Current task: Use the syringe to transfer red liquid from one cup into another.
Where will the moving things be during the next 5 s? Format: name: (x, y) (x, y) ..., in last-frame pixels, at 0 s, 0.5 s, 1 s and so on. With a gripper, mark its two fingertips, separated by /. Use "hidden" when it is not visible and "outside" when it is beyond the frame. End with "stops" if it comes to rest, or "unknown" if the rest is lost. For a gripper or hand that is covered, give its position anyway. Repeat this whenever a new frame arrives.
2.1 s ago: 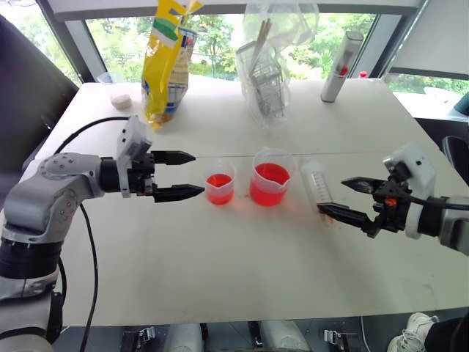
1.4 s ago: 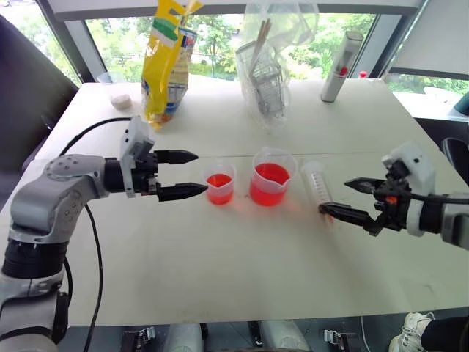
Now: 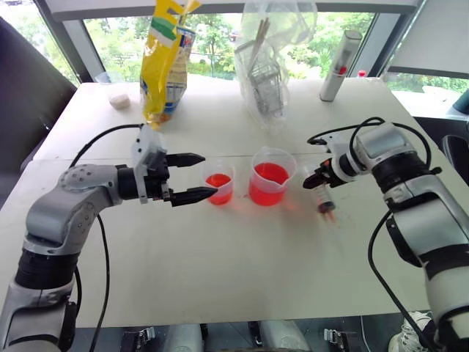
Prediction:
clear plastic syringe: (318, 187) (323, 150) (315, 100) (286, 120) (280, 145) (278, 148) (277, 149) (276, 150) (274, 151) (271, 152) (270, 150)
left gripper: (206, 158)/(218, 190) (207, 154)/(219, 185) (215, 135)/(225, 167) (235, 108)/(245, 142) (264, 90)/(275, 123) (278, 102)/(288, 126) (287, 105)/(288, 109) (286, 107)/(287, 111) (282, 94)/(288, 107) (278, 80)/(289, 103) (269, 67)/(285, 96)
right gripper: (303, 186)/(320, 173) (308, 150)/(325, 139) (301, 100)/(322, 93) (273, 117)/(295, 114) (266, 145)/(290, 141) (264, 149)/(287, 143) (264, 152)/(286, 145) (264, 154)/(286, 147) (261, 158)/(283, 150) (259, 161)/(280, 152) (258, 161)/(278, 152)

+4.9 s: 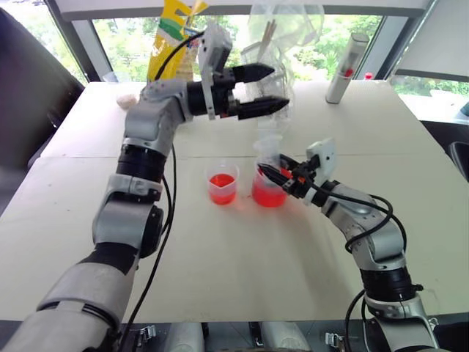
clear plastic syringe: (269, 153) (260, 135) (232, 113) (219, 119) (218, 135) (219, 138) (218, 143) (219, 140) (222, 129) (249, 115) (323, 105)
left gripper: (275, 70)/(290, 100) (242, 64)/(259, 90) (201, 69)/(219, 94) (193, 64)/(209, 87) (211, 65)/(220, 80) (219, 86)/(221, 90) (219, 94)/(222, 99) (216, 98)/(221, 107) (205, 105)/(215, 125) (195, 122)/(207, 149) (202, 140)/(213, 168)
right gripper: (257, 164)/(278, 155) (248, 147)/(269, 137) (218, 125)/(241, 114) (206, 129)/(228, 118) (207, 143)/(226, 132) (207, 146)/(226, 134) (206, 149)/(225, 136) (205, 143)/(225, 131) (207, 132)/(229, 121) (234, 119)/(256, 109) (308, 103)/(326, 98)

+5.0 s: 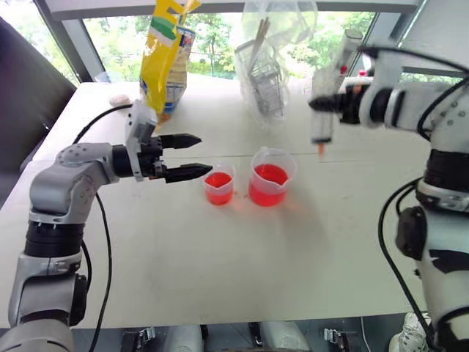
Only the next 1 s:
clear plastic syringe: (323, 105) (320, 187) (320, 187)
left gripper: (202, 140)/(213, 168) (208, 139)/(219, 169) (209, 146)/(221, 175)
right gripper: (308, 103)/(326, 98) (306, 183)/(321, 169) (305, 180)/(326, 170)

